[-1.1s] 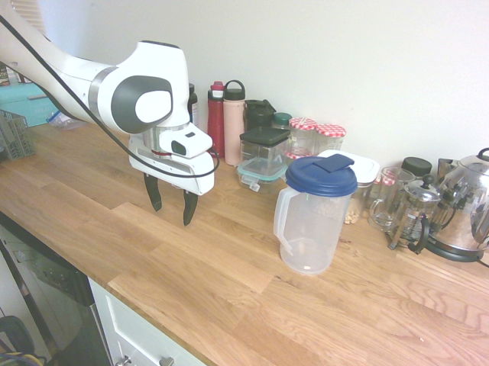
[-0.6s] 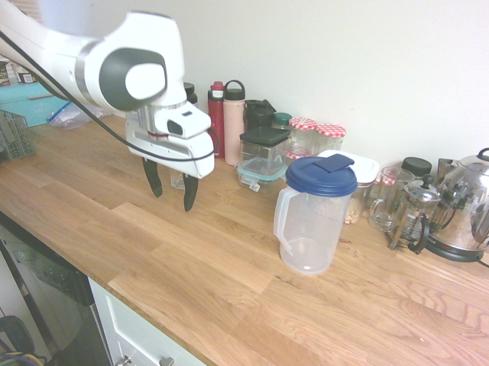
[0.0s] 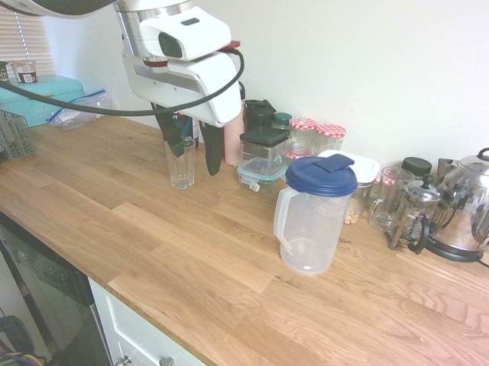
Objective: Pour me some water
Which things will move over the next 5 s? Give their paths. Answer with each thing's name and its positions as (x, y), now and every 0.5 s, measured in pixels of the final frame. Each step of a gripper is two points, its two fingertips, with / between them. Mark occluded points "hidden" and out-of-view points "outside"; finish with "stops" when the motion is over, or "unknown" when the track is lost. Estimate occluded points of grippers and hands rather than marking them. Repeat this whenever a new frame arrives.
clear pitcher with blue lid: (315, 213) (315, 213) (315, 213) (315, 213) (315, 213) (311, 211) (287, 190) (240, 147) (198, 131) (185, 135) (189, 145)
gripper: (212, 167)/(181, 151) (256, 197)/(221, 179) (289, 210)/(253, 193) (308, 212)/(271, 194) (301, 210)/(278, 199) (291, 205)/(283, 201) (285, 192)/(280, 190) (239, 121)/(233, 121) (200, 98)/(193, 99) (194, 101)/(189, 103) (193, 106)/(189, 109)

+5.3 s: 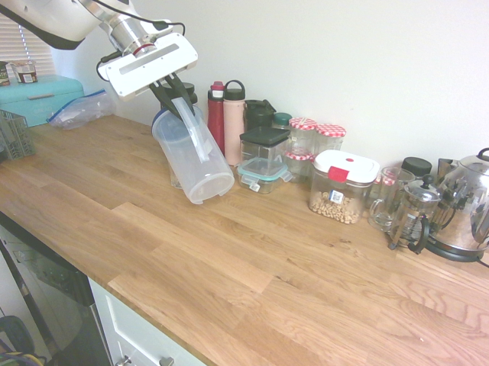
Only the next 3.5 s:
clear pitcher with blue lid: (191, 150) (191, 145) (203, 153) (215, 163) (247, 162) (271, 178) (280, 194) (287, 208)
gripper: (190, 110)/(186, 112) (188, 106)/(184, 108) (200, 81)/(195, 84) (211, 132)/(205, 133) (238, 146)/(232, 146) (263, 170)/(258, 170) (264, 191)/(259, 190) (273, 203)/(268, 202)

